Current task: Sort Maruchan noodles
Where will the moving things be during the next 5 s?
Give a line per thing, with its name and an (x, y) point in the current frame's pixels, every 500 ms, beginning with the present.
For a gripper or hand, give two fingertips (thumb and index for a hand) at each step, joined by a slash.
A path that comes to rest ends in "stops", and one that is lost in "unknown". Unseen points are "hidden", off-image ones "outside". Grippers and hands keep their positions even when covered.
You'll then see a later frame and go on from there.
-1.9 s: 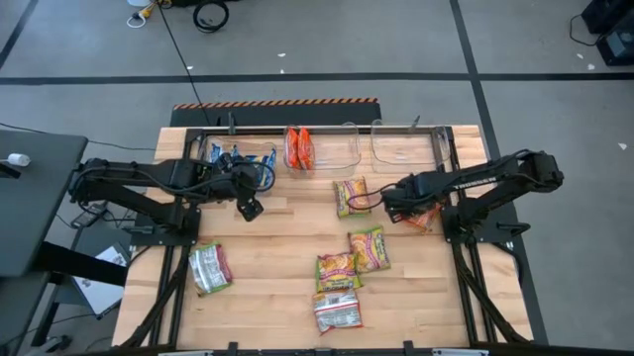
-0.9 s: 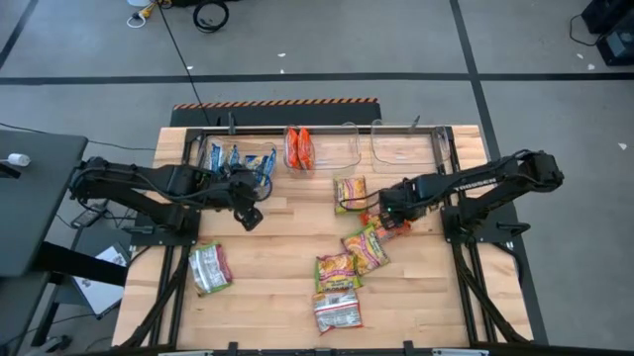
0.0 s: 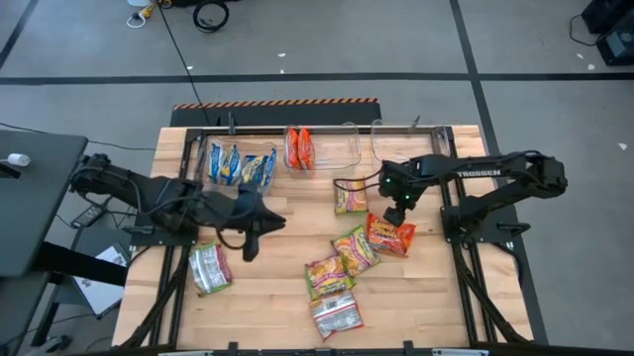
orange ramen packet: (390, 235) (388, 237) (383, 222) (373, 189) (359, 166) (344, 142) stops
robot's left gripper: (286, 220)/(286, 224) (284, 195)/(286, 199) (264, 188)/(267, 191) (228, 186)/(232, 188) (237, 187)/(240, 190) (230, 176)/(233, 179) (230, 175)/(233, 177) (209, 173)/(212, 175) (212, 171)/(214, 174) (218, 174)/(219, 177) (226, 153)/(228, 158)
robot's right gripper: (389, 224)/(396, 213) (393, 239)/(398, 231) (387, 228)/(388, 228) (376, 174)/(376, 174) (351, 147)/(352, 147) (346, 139)/(346, 139) (350, 138)/(353, 137) (347, 135)/(354, 133) (327, 224)/(330, 217) (359, 333)/(353, 319) (348, 345)/(337, 332)

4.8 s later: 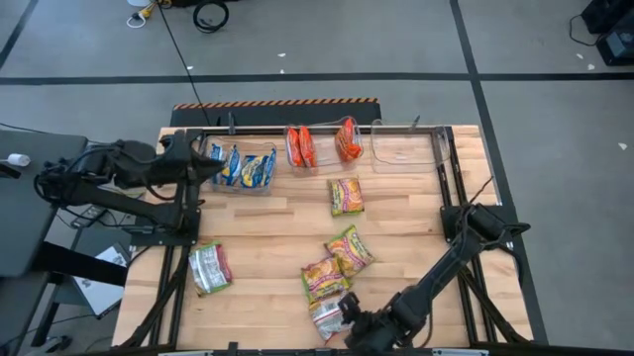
orange ramen packet with white back: (336, 315) (335, 315) (335, 317) (334, 303) (325, 228) (320, 147) (318, 137) (325, 143) (333, 143) (330, 145) (329, 145)
robot's left gripper: (226, 164)/(227, 169) (227, 154)/(228, 158) (225, 157)/(227, 161) (225, 158)/(227, 162) (224, 158)/(226, 162) (228, 162)/(230, 166) (228, 160)/(230, 164) (226, 153)/(228, 157) (229, 152)/(231, 156) (239, 154)/(241, 158) (239, 155)/(241, 158)
robot's right gripper: (353, 340)/(343, 325) (343, 342)/(333, 330) (349, 330)/(341, 320) (341, 333)/(340, 333) (326, 262)/(326, 262) (320, 135)/(320, 135) (318, 132)/(318, 132) (332, 139)/(334, 139) (354, 132)/(360, 130) (328, 151)/(333, 148) (321, 147)/(331, 142)

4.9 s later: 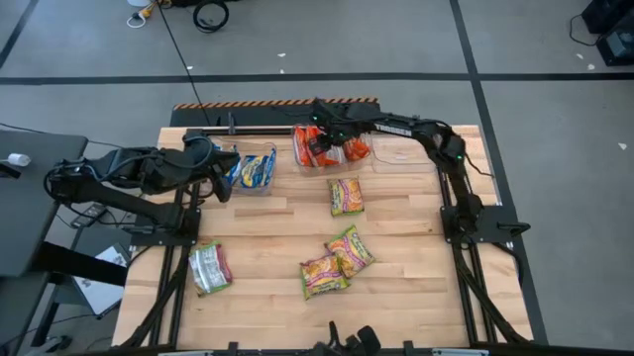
orange ramen packet with white back: (329, 145) (328, 145) (321, 137) (331, 139) (342, 142) (343, 146) stops
yellow-pink ramen packet: (346, 196) (346, 196) (346, 196) (346, 196) (346, 196) (346, 196) (346, 196) (346, 196) (346, 196) (346, 196) (350, 212)
clear bin with blue packets: (240, 165) (240, 165) (240, 165) (240, 165) (240, 165) (240, 165) (240, 165) (240, 165) (240, 165) (241, 156) (242, 150)
robot's left gripper: (239, 155)/(241, 158) (238, 157)/(240, 160) (237, 157)/(240, 161) (237, 157)/(240, 161) (236, 155)/(239, 159) (238, 154)/(240, 157) (239, 160)/(241, 164) (235, 193)/(237, 194) (238, 198)/(239, 198) (238, 174)/(239, 174) (255, 182)/(255, 183)
robot's right gripper: (324, 145)/(332, 141) (324, 145)/(331, 143) (322, 132)/(323, 132) (334, 140)/(335, 140) (352, 132)/(356, 129) (342, 135)/(346, 132) (353, 139)/(357, 136) (344, 153)/(348, 149) (343, 206)/(347, 202) (347, 211)/(350, 208) (354, 211)/(358, 208)

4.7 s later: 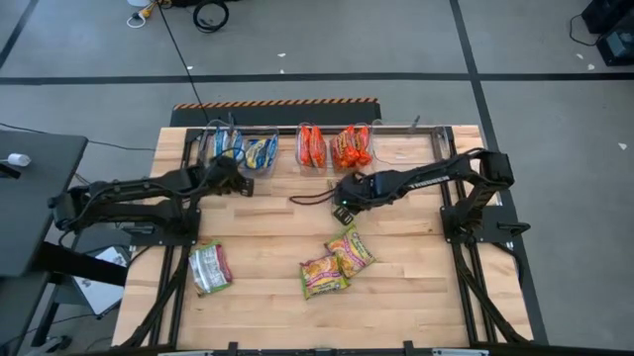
yellow-pink ramen packet: (346, 197) (353, 220) (356, 219) (356, 218) (356, 218) (352, 217) hidden hidden (381, 136) (380, 140) (381, 144)
robot's left gripper: (243, 179)/(244, 179) (259, 180)/(260, 180) (264, 174)/(264, 174) (247, 156)/(247, 157) (260, 163)/(260, 164) (254, 162)/(254, 163) (263, 158)/(263, 159) (289, 148)/(289, 149) (293, 149)/(294, 150) stops
robot's right gripper: (349, 202)/(353, 199) (358, 228)/(361, 224) (337, 227)/(337, 219) (346, 224)/(338, 213) (346, 223)/(341, 218) (352, 209)/(352, 209) (388, 148)/(388, 148) (377, 128)/(377, 128) (379, 133)/(378, 132) (382, 140)/(382, 139) (385, 143)/(384, 141)

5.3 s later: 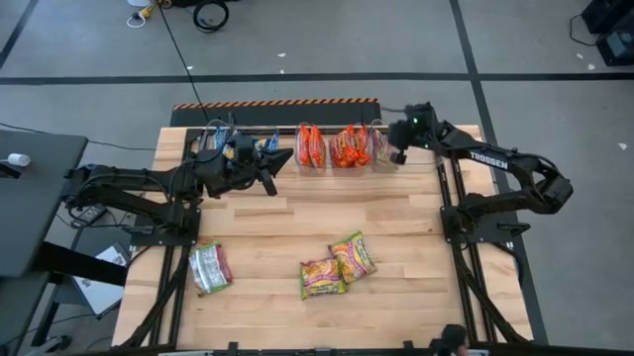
robot's left gripper: (293, 150)/(294, 151) (294, 145)/(294, 146) (288, 160)/(288, 162) (281, 158)/(281, 159) (278, 156)/(278, 157) (278, 152)/(278, 153) (278, 153)/(278, 154) (278, 154)/(278, 156) (280, 173)/(280, 175) (275, 227)/(275, 228) (269, 257)/(269, 259)
robot's right gripper: (386, 135)/(387, 130) (378, 141)/(384, 140) (377, 148)/(384, 148) (377, 145)/(378, 145) (376, 141)/(376, 141) (375, 147)/(375, 147) (374, 141)/(377, 144) (383, 135)/(386, 138) (369, 187)/(373, 187) (367, 253)/(376, 247) (358, 256)/(367, 252)

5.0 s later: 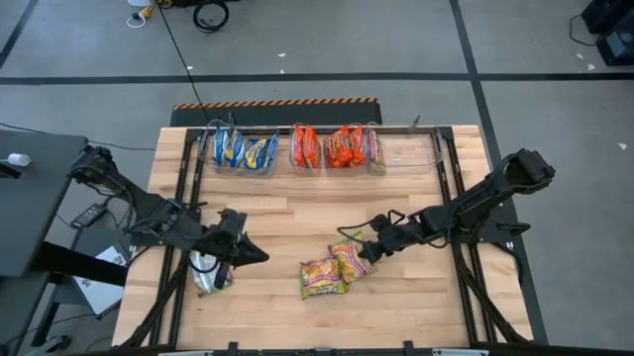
yellow-pink ramen packet: (353, 258) (349, 264) (356, 235) (387, 175) (392, 152) (387, 149) (382, 149) (380, 149) (381, 149) (383, 150) (386, 150)
yellow-pink ramen packet: (323, 278) (315, 285) (310, 292) stops
human hand: outside outside outside outside outside (440, 352)/(447, 342) (427, 350)/(441, 341) (417, 347)/(437, 339) (423, 348)/(442, 342) (439, 351)/(456, 345) outside
robot's left gripper: (269, 257)/(269, 259) (269, 255)/(268, 256) (260, 219)/(260, 220) (262, 214)/(262, 215) (262, 208)/(262, 208) (269, 206)/(269, 206) stops
robot's right gripper: (358, 256)/(367, 252) (355, 264)/(357, 259) (363, 235)/(363, 235) (385, 174)/(385, 173) (409, 149)/(409, 149) (387, 154)/(386, 153) (381, 150)/(379, 149) (381, 151)/(377, 149) (383, 152)/(380, 150) (386, 147)/(383, 145) (387, 142)/(386, 137)

